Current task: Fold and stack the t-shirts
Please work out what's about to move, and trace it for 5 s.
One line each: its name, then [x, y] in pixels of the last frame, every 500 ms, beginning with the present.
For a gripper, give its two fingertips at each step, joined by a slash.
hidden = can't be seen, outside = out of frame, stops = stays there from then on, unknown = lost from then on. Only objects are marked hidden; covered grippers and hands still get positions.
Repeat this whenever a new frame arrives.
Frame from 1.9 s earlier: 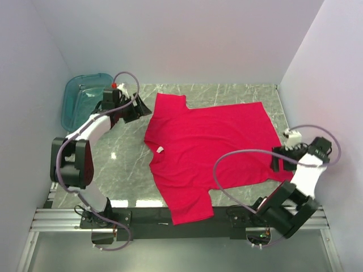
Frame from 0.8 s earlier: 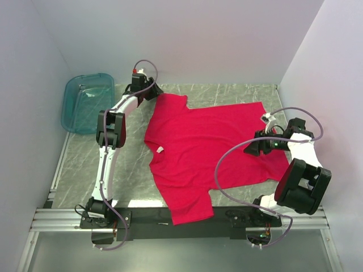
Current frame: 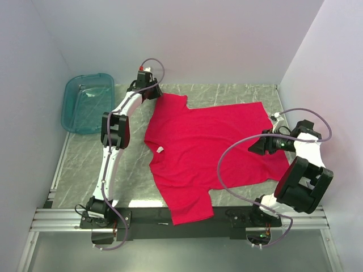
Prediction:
robot's left gripper: [159, 97]/[163, 96] [161, 97]/[161, 97] [150, 104]/[150, 104] [150, 101]/[150, 101] [151, 98]/[151, 98] stops
robot's right gripper: [248, 149]/[255, 146] [252, 147]/[258, 146] [257, 113]/[266, 114] [259, 98]/[266, 101] [258, 107]/[265, 110] [261, 113]/[262, 113] [260, 119]/[266, 120] [261, 111]/[266, 113] [258, 111]/[263, 113] [258, 109]/[260, 110] [261, 110]/[261, 110]

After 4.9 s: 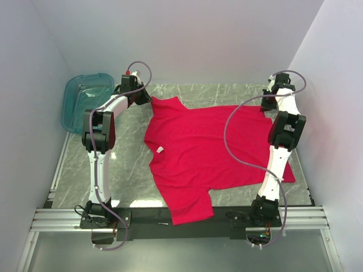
red t-shirt: [209, 151] [209, 152] [208, 152] [208, 153] [207, 154] [207, 154] [211, 138] [210, 117] [197, 100] [193, 134] [187, 157]
robot's left gripper: [152, 100]/[152, 100] [152, 101]/[152, 101] [152, 101]/[152, 101] [152, 101]/[152, 101] [151, 102]/[151, 102] [152, 102]/[152, 102] [149, 99]/[149, 99] [116, 51]/[116, 51] [25, 20]/[25, 20] [87, 43]/[87, 43] [139, 89]/[139, 89]
robot's right gripper: [261, 111]/[261, 111] [257, 114]/[257, 114] [250, 136]/[250, 136] [252, 138]/[260, 138] [245, 137]/[252, 136] [247, 140]/[250, 140] [254, 126]/[254, 126] [319, 44]/[319, 44] outside [299, 75]/[299, 75] [256, 110]/[256, 110]

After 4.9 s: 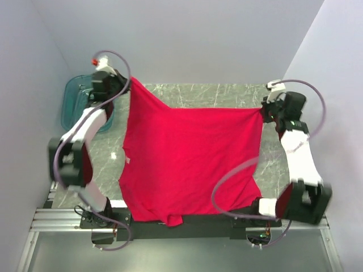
red t-shirt: [187, 158] [189, 153] [191, 148] [191, 147] [191, 147] [191, 147] [192, 149] [192, 150] [192, 151] [192, 152] [193, 154]
robot's left gripper: [131, 81]/[131, 81] [145, 88]/[145, 88] [145, 89]/[145, 89] [143, 85]/[143, 85] [142, 94]/[142, 94] [139, 93]/[139, 93] [139, 98]/[139, 98] [138, 103]/[138, 103] [137, 107]/[137, 107] [137, 111]/[137, 111] [139, 119]/[139, 119]
robot's right gripper: [261, 110]/[261, 110] [251, 104]/[251, 104] [253, 102]/[253, 102] [254, 105]/[254, 105] [255, 108]/[255, 108] [256, 108]/[256, 108] [257, 109]/[257, 109] [257, 109]/[257, 109] [257, 110]/[257, 110] [257, 113]/[257, 113] [257, 114]/[271, 112]

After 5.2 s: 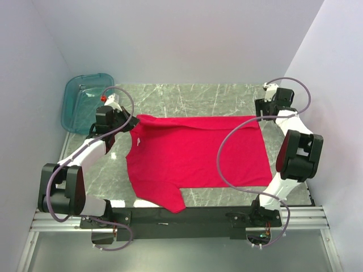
robot's left gripper: [139, 120]/[139, 120] [140, 121]/[140, 121] [140, 125]/[140, 125] [127, 131]/[141, 125] [148, 130]/[157, 128] [150, 132]/[160, 132] [151, 131]/[158, 132] [153, 133]/[156, 133] [153, 133]/[156, 133] [155, 134]/[155, 134] [163, 139]/[165, 139]
robot's right gripper: [257, 117]/[272, 114] [255, 120]/[269, 117] [253, 121]/[268, 118] [253, 121]/[267, 118] [244, 126]/[258, 122] stops

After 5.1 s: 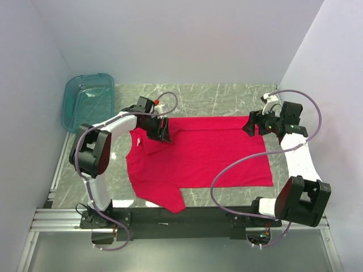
robot's left gripper: [163, 141]/[171, 141] [153, 122]/[164, 123] [130, 136]/[147, 132] [121, 148]/[137, 142] [122, 149]/[137, 142] [122, 148]/[137, 142] [122, 148]/[137, 142] [133, 163]/[145, 155] [132, 170]/[143, 161] [112, 155]/[123, 148] [112, 154]/[123, 147]
robot's right gripper: [243, 128]/[256, 124] [242, 130]/[255, 126] [196, 145]/[202, 140] [173, 139]/[181, 137] [171, 143]/[176, 142] [175, 146]/[176, 146] [176, 146]/[181, 144] [213, 159]/[215, 148] [202, 208]/[193, 197] [179, 214]/[171, 205] [171, 176]/[171, 176]

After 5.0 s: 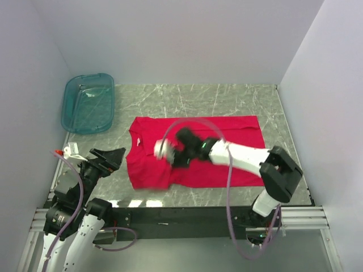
robot's left gripper: [112, 154]/[124, 147] [137, 157]/[148, 150] [165, 130]/[175, 133] [163, 131]/[170, 134] [168, 135]/[174, 137] [171, 137]/[174, 138] [173, 135]/[173, 135] [172, 130]/[172, 130] [170, 131]/[170, 131] stops
robot's right gripper: [173, 169]/[173, 168] [196, 155]/[203, 143] [221, 144]/[230, 133] [224, 144]/[233, 133] [225, 143]/[234, 133] [225, 143]/[235, 133] [227, 146]/[236, 135] [258, 176]/[264, 159] [272, 191]/[274, 176] [272, 190]/[273, 178] [270, 192]/[271, 185]

